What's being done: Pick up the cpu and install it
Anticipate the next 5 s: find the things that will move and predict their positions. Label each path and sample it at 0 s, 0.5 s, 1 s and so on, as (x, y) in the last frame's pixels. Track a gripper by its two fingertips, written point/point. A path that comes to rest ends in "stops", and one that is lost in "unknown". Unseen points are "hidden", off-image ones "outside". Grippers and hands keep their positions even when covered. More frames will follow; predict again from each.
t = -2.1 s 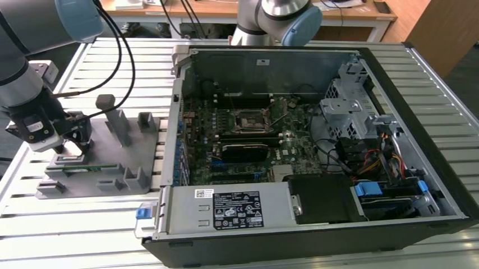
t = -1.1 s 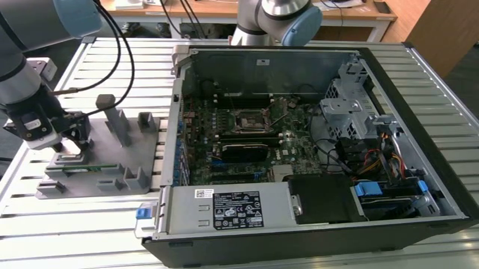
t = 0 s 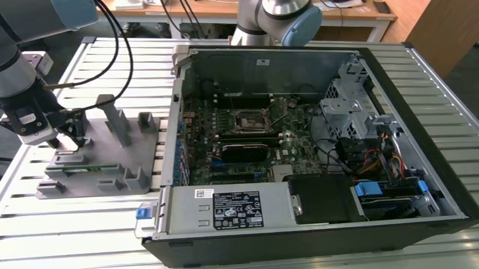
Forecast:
square silver CPU: (66, 147) (65, 146) (64, 145) (63, 144) (63, 143) (62, 143) (61, 142) (61, 141) (59, 139) stops
gripper: (82, 149)/(60, 150) (81, 147)/(59, 148) (80, 146)/(58, 147) (79, 145)/(57, 146) (79, 144)/(57, 145) (79, 144)/(57, 145) (78, 143)/(56, 144) (77, 143)/(55, 143) (76, 141)/(54, 141) stops

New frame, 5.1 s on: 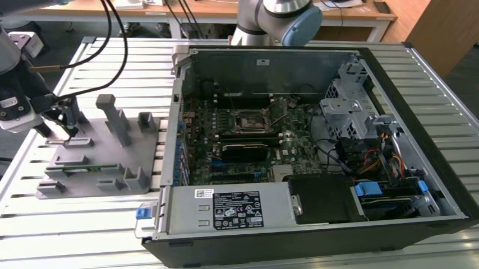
square silver CPU: (57, 136) (56, 135) (55, 134) (54, 133) (54, 132) (53, 131) (52, 130) stops
gripper: (74, 138)/(51, 138) (73, 137)/(50, 137) (73, 136)/(50, 136) (72, 135)/(49, 135) (71, 134)/(48, 134) (70, 133)/(47, 133) (70, 132)/(46, 132) stops

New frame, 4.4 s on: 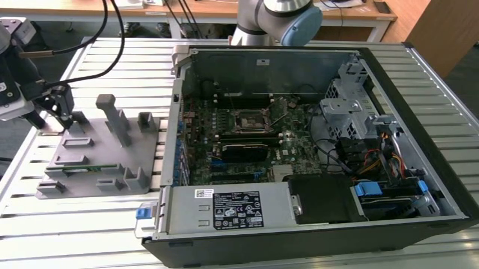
square silver CPU: (51, 128) (50, 127) (50, 126) (49, 124) (48, 122) (46, 120) (45, 118) (43, 116) (42, 113) (40, 111) (38, 108)
gripper: (69, 130)/(45, 130) (69, 129)/(45, 129) (68, 128)/(44, 128) (67, 126)/(43, 126) (66, 124)/(42, 125) (65, 122)/(40, 122) (64, 120)/(39, 120) (62, 118)/(38, 118) (61, 115)/(36, 115) (59, 113)/(34, 114) (58, 111)/(33, 111)

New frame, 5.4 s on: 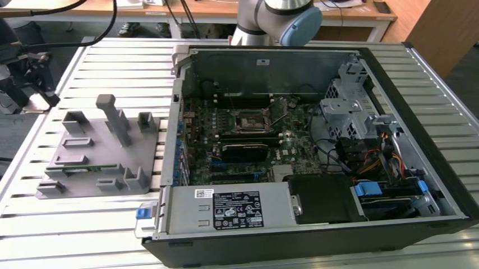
square silver CPU: (36, 105) (35, 103) (33, 101) (32, 99) (30, 97) (28, 95) (27, 92) (25, 89) (22, 86) (20, 83) (18, 80)
gripper: (56, 108)/(31, 108) (56, 106)/(30, 106) (54, 104)/(29, 104) (53, 102)/(27, 102) (52, 100)/(26, 100) (51, 98)/(25, 98) (49, 95)/(23, 95) (48, 93)/(21, 93) (46, 90)/(19, 90) (43, 86)/(16, 86) (40, 80)/(11, 80)

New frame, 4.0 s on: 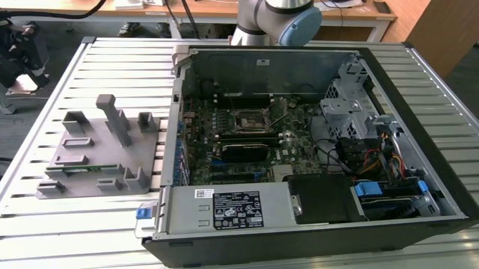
square silver CPU: (22, 86) (20, 83) (18, 80) (16, 76) (13, 73) (16, 73) (19, 73) (22, 72) (25, 72) (28, 72) (31, 71)
gripper: (46, 90)/(19, 90) (43, 86)/(16, 86) (40, 80)/(11, 80) (38, 77)/(9, 77) (38, 76)/(10, 76) (41, 76)/(12, 76) (44, 76)/(15, 76) (47, 76)/(19, 76) (50, 75)/(22, 75) (53, 75)/(25, 75) (56, 74)/(28, 74)

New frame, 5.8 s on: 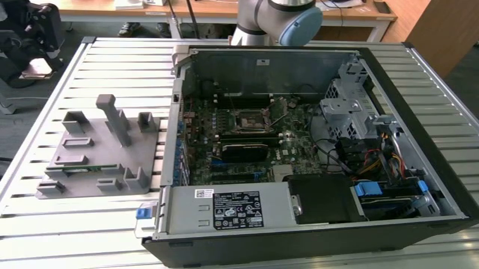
square silver CPU: (36, 71) (39, 71) (42, 70) (45, 70) (48, 69) (50, 69) (52, 68) (55, 68) (57, 68) (59, 67) (62, 67)
gripper: (60, 73)/(32, 73) (63, 73)/(35, 73) (66, 73)/(38, 73) (68, 72)/(41, 72) (71, 72)/(43, 72) (73, 72)/(45, 72) (75, 71)/(47, 71) (77, 71)/(49, 71) (79, 71)/(52, 70) (81, 70)/(54, 70) (83, 70)/(56, 70)

